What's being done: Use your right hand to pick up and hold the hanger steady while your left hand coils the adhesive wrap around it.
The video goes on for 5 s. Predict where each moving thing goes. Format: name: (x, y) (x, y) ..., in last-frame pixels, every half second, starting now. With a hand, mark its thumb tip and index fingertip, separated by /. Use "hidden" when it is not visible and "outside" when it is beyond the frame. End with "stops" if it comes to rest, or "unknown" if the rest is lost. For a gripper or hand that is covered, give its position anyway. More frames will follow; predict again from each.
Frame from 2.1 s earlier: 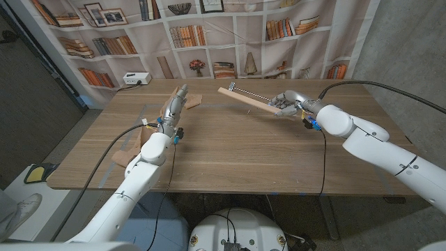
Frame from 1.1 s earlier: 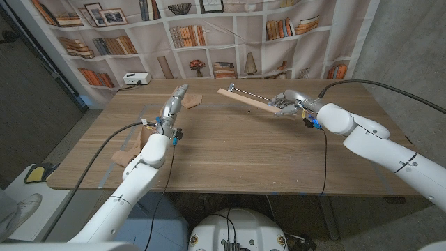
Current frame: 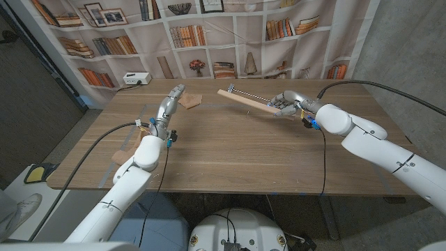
left robot hand: (178, 98)/(183, 85) (178, 98)/(181, 86) (177, 98)/(180, 87) (177, 97)/(178, 88) (178, 95)/(177, 89) (178, 93)/(176, 89) (181, 96)/(175, 89) (182, 99)/(174, 90) (182, 102)/(172, 92) (181, 104)/(171, 95) (180, 108)/(170, 98)

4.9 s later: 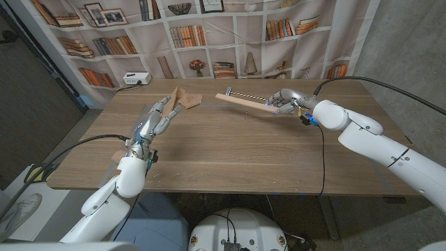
left robot hand: (180, 107)/(170, 97) (178, 111)/(168, 100) (177, 114)/(167, 102) (174, 116)/(164, 102) (170, 116)/(159, 102) (164, 118)/(151, 103) (158, 120)/(144, 106) (151, 122)/(136, 108) (144, 125)/(129, 112) (140, 127)/(125, 115) (138, 129)/(121, 116)

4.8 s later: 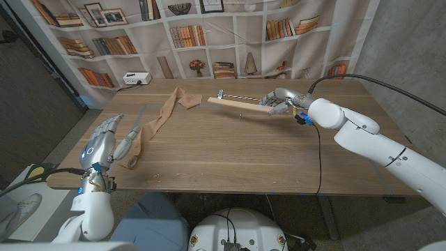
left robot hand: (139, 128)/(123, 115) (137, 130)/(119, 116) (135, 132)/(116, 118) (133, 134)/(113, 119) (132, 136)/(110, 120) (132, 138)/(109, 122) (132, 139)/(111, 124) (132, 142)/(112, 126) (132, 144)/(113, 128) (133, 148)/(115, 131) (134, 151)/(117, 133)

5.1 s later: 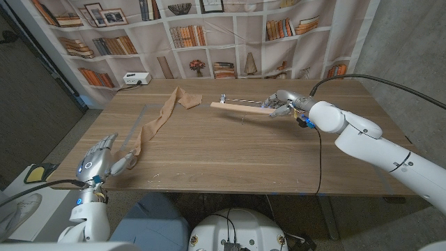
left robot hand: (135, 151)/(117, 134) (135, 153)/(118, 135) (135, 156)/(118, 140) (136, 158)/(119, 142) (136, 160)/(121, 144) (137, 160)/(122, 144) (138, 160)/(123, 144) (141, 160)/(126, 145) (143, 160)/(131, 146) (143, 159)/(136, 149) (150, 160)/(141, 148)

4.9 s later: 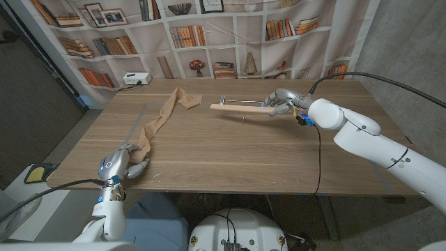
wooden clip hanger: (246, 108) (247, 109) (249, 105) (253, 102) (256, 100) (256, 98) (254, 98) (252, 98) (250, 99) (248, 101) (245, 102)
tan adhesive wrap: (157, 124) (160, 123) (162, 119) (165, 115) (168, 110) (169, 107) (171, 104) (174, 99) (177, 96) (179, 94) (182, 91)
left robot hand: (148, 160)/(140, 149) (155, 160)/(147, 147) (158, 149)/(149, 137) (163, 138)/(153, 126) (167, 128)/(157, 116) (170, 117)/(159, 106) (172, 107)/(162, 96) (177, 97)/(166, 86) (181, 89)/(169, 78) (185, 84)/(173, 73) (189, 79)/(177, 67)
right robot hand: (269, 115)/(261, 106) (270, 115)/(263, 106) (273, 113)/(265, 104) (277, 111)/(268, 101) (281, 109)/(272, 99) (281, 107)/(272, 97) (279, 106)/(270, 97) (277, 107)/(268, 97) (276, 108)/(266, 98) (275, 109)/(264, 99) (272, 110)/(261, 100)

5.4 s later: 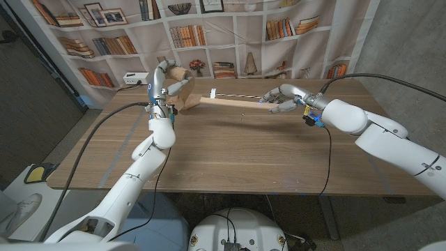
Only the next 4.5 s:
wooden clip hanger: (242, 103) (240, 103) (238, 103) (235, 105) (233, 107) (231, 107) stops
tan adhesive wrap: (184, 89) (187, 86) (191, 84) (196, 83) (201, 82) (207, 81) (212, 81) (218, 81) (224, 80) (231, 80)
left robot hand: (191, 78)/(179, 65) (194, 77)/(183, 63) (199, 75)/(188, 61) (207, 74)/(197, 59) (215, 73)/(206, 57) (223, 72)/(214, 56) (229, 71)/(219, 56) (234, 70)/(224, 55) (239, 69)/(230, 54) (244, 69)/(236, 53)
right robot hand: (270, 111)/(259, 101) (267, 111)/(256, 101) (265, 111)/(254, 101) (263, 112)/(252, 103) (260, 113)/(250, 104) (258, 114)/(247, 105) stops

